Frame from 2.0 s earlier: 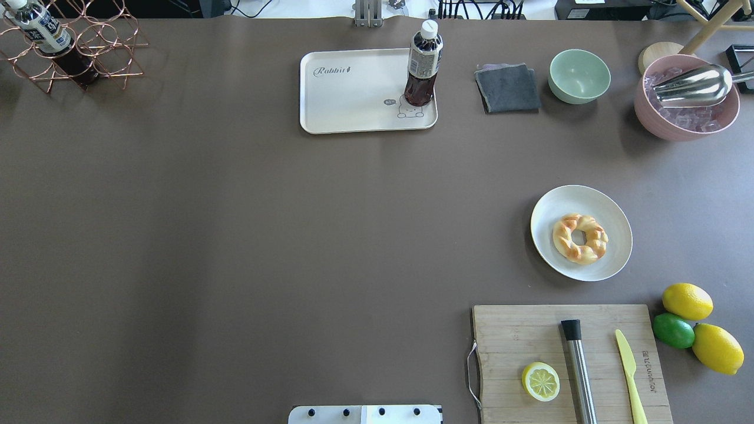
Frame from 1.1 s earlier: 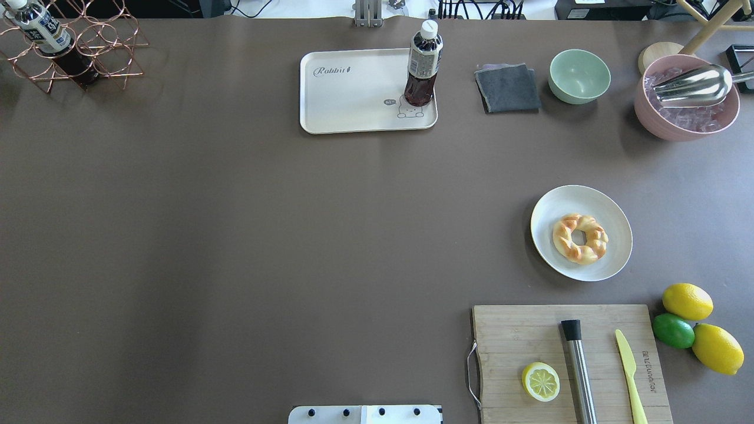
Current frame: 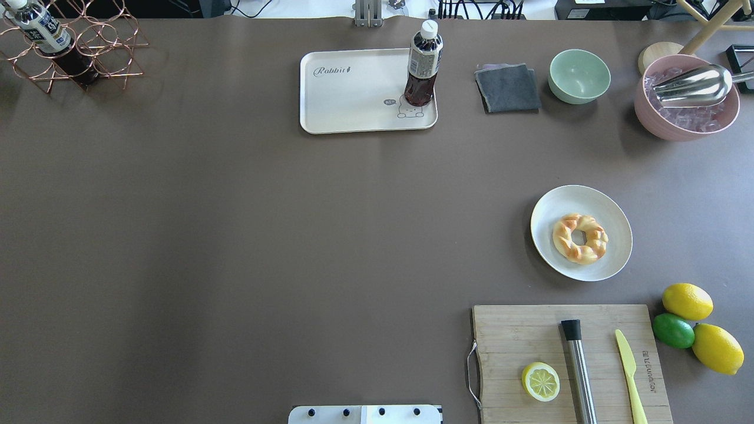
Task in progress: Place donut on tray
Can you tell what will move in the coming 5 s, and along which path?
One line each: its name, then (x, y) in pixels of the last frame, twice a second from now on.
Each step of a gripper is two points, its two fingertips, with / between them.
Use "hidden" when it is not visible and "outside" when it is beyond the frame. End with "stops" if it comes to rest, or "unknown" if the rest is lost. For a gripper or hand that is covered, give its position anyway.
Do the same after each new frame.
white round plate: (581, 233) (581, 233) (581, 233) (581, 233) (581, 233) (581, 233) (581, 233) (581, 233) (577, 229) (551, 216) (502, 196)
golden twisted donut: (580, 238) (580, 238) (580, 238) (580, 238) (580, 238) (580, 238) (580, 238) (580, 238) (576, 235) (549, 223) (501, 204)
robot's right gripper: outside outside outside outside outside (707, 220)/(747, 221) (635, 219)/(671, 221) (610, 222)/(641, 223) (610, 225)/(626, 226) (602, 218)/(604, 218) (554, 197)/(556, 198)

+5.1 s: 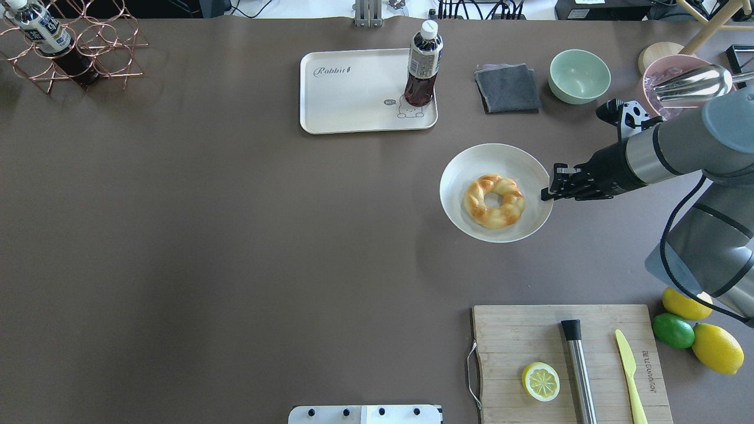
white round plate: (496, 193) (437, 183) (390, 177) (369, 186) (355, 194) (352, 195) (346, 201) (338, 208) (330, 175) (317, 109) (331, 73)
golden twisted donut: (495, 201) (436, 191) (389, 186) (368, 193) (355, 201) (352, 202) (346, 208) (338, 215) (331, 183) (320, 118) (336, 81)
robot's left gripper: outside outside (105, 149)/(147, 151) (221, 189)/(266, 189) (254, 210)/(297, 207) (266, 213)/(300, 209) (282, 214)/(285, 213) (281, 214)/(283, 213) (268, 171)/(270, 170) (269, 113)/(271, 112) (292, 94)/(293, 93)
robot's right gripper: (546, 197)/(548, 197) (483, 191)/(485, 192) (431, 188)/(433, 189) (416, 197)/(418, 198) (409, 203)/(411, 204) (399, 211)/(402, 212) (395, 217)/(397, 218) (385, 211)/(400, 218) (407, 189)/(453, 214) (504, 193)/(550, 212) (620, 203)/(664, 210)

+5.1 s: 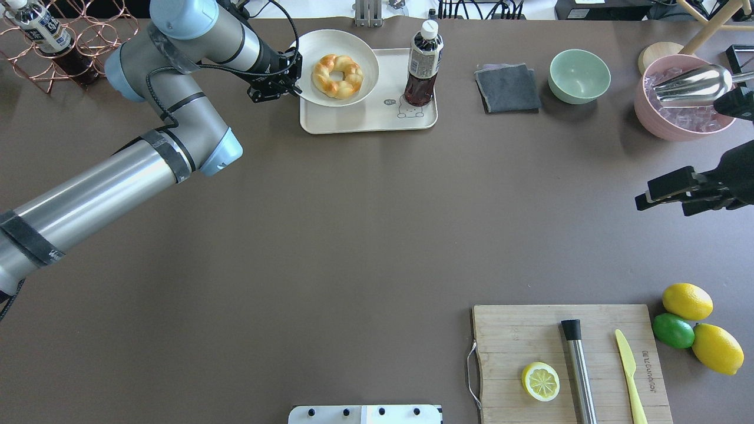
white round plate: (333, 68) (343, 74) (344, 79) (344, 84) stops
golden twisted donut: (338, 77) (348, 82) (350, 87) (350, 91) stops
robot's left gripper: (294, 94)/(296, 92) (310, 103)/(311, 101) (313, 111)/(314, 110) (309, 116)/(317, 108) (265, 122)/(295, 96) (145, 132)/(180, 106) outside outside outside outside outside
robot's right gripper: (634, 205)/(678, 210) (692, 208)/(736, 210) (707, 210)/(751, 213) (707, 210)/(751, 213) (707, 210)/(751, 213) (737, 200)/outside outside outside outside stops

